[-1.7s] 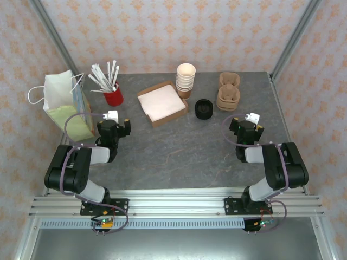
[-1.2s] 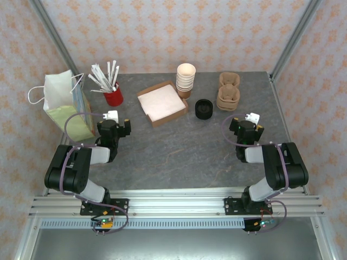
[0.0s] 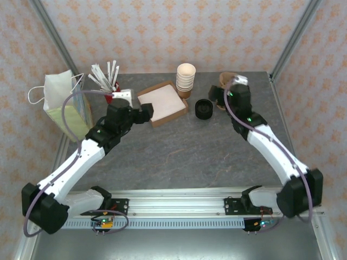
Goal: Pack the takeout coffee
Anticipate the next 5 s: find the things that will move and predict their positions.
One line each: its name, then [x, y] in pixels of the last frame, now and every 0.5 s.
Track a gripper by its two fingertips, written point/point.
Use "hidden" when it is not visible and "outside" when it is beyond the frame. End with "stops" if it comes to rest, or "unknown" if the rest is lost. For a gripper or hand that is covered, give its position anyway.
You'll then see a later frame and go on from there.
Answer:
white paper cup: [185, 74] [185, 74] [185, 74] [186, 74] [186, 75] [187, 75] [188, 75] [188, 75] [188, 75] [189, 71] [190, 63]
robot's left gripper: [131, 107]/[149, 105] [147, 105]/[164, 106] [146, 106]/[163, 107] stops
robot's right gripper: [215, 88]/[232, 92] [192, 72]/[203, 75] [193, 71]/[197, 72] [194, 70]/[196, 71] [195, 69]/[196, 69] [194, 72]/[197, 73] [194, 71]/[197, 72] [195, 71]/[197, 72] [195, 69]/[198, 70] [196, 70]/[197, 70] [198, 63]/[198, 64]

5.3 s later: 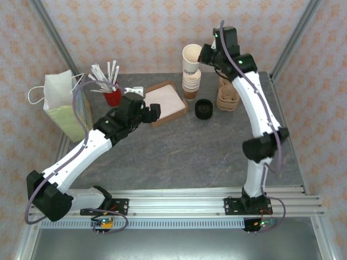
white paper cup: [191, 58] [180, 126] [177, 146] stops
black cup lid: [204, 107] [204, 107] [204, 107] [204, 107] [204, 107] [204, 107] [204, 107] [205, 105] [204, 100] [195, 95] [180, 87]
robot's left gripper: [139, 107]/[156, 107] [131, 114]/[149, 112] [132, 115]/[149, 114] [142, 116]/[159, 116] [151, 114]/[167, 115] [151, 114]/[168, 115] [151, 114]/[168, 115] [151, 114]/[168, 115] [152, 113]/[168, 115] [161, 104]/[175, 104] [169, 90]/[174, 82]
robot's right gripper: [203, 54]/[203, 54] [186, 124]/[187, 124] [184, 138]/[187, 137] [202, 109]/[212, 110] [207, 104]/[215, 105] [209, 105]/[214, 105] [211, 105]/[214, 105] [212, 105]/[214, 104] [215, 98]/[216, 98] [202, 98]/[203, 99] [183, 89]/[184, 90]

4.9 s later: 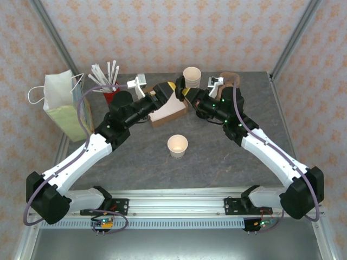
black cup lid: [180, 88] [181, 81] [179, 82] [179, 82] [180, 83] [175, 95] [177, 142] stops
robot's left gripper: [167, 93]/[174, 85] [175, 88]/[176, 77] [175, 87]/[175, 75] [177, 87]/[177, 77] [178, 88]/[178, 78] [170, 98]/[177, 93] [170, 137]/[182, 143] [170, 137]/[181, 144] stops
robot's right gripper: [184, 92]/[184, 93] [183, 85]/[183, 86] [181, 86]/[181, 87] [180, 87]/[180, 87] [180, 87]/[180, 88] [194, 92]/[198, 97] [209, 120]/[226, 123] [212, 123]/[229, 126] [212, 124]/[228, 127] stops

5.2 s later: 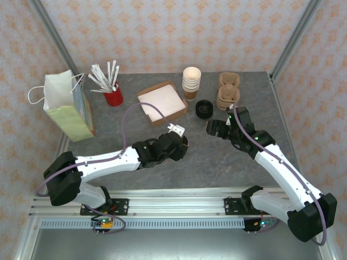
robot's left gripper: [172, 139]/[184, 146] [172, 140]/[184, 146] [172, 140]/[184, 147] [173, 140]/[185, 146] [174, 141]/[185, 147] [175, 143]/[186, 148] [176, 141]/[188, 146] [175, 142]/[189, 148] [173, 142]/[188, 149] [156, 127]/[174, 131] [129, 128]/[147, 127]
robot's right gripper: [210, 125]/[227, 128] [206, 130]/[222, 132] [204, 138]/[219, 141] [204, 139]/[219, 141] [204, 140]/[219, 142] [204, 141]/[219, 143] [205, 141]/[220, 143] [207, 140]/[223, 142] [207, 140]/[223, 142] [195, 143]/[210, 137] [175, 147]/[188, 134]

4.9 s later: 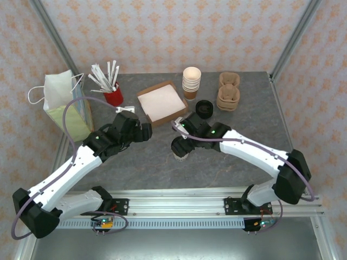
white paper cup: [181, 149] [181, 149] [181, 149] [181, 149] [180, 149] [179, 148] [180, 149] [184, 150] [188, 151] stops
black cup lid: [181, 146] [181, 146] [181, 146] [181, 146] [180, 145] [179, 144] [180, 145] [184, 146] [188, 148] stops
robot's right gripper: [177, 148]/[190, 135] [175, 149]/[186, 136] [176, 149]/[186, 138] [177, 148]/[186, 139] [177, 148]/[185, 139] [176, 148]/[185, 140] [176, 147]/[184, 140] [178, 148]/[187, 141] [183, 150]/[194, 142] [185, 152]/[199, 143] [185, 144]/[200, 135]

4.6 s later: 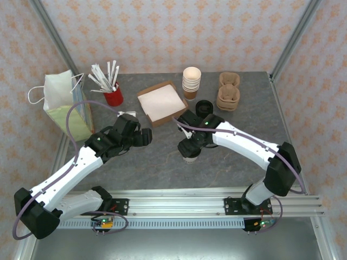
robot's left gripper: [131, 134]/[148, 133] [129, 133]/[146, 132] [122, 127]/[141, 127] [108, 113]/[130, 111] [128, 110]/[148, 110] [138, 108]/[157, 109] stops
robot's right gripper: [186, 151]/[199, 142] [184, 139]/[200, 130] [183, 120]/[204, 113] [185, 119]/[205, 113] [192, 113]/[214, 109] [228, 84]/[244, 89] [225, 85]/[236, 87] [227, 85]/[236, 86] [226, 86]/[233, 87] stops

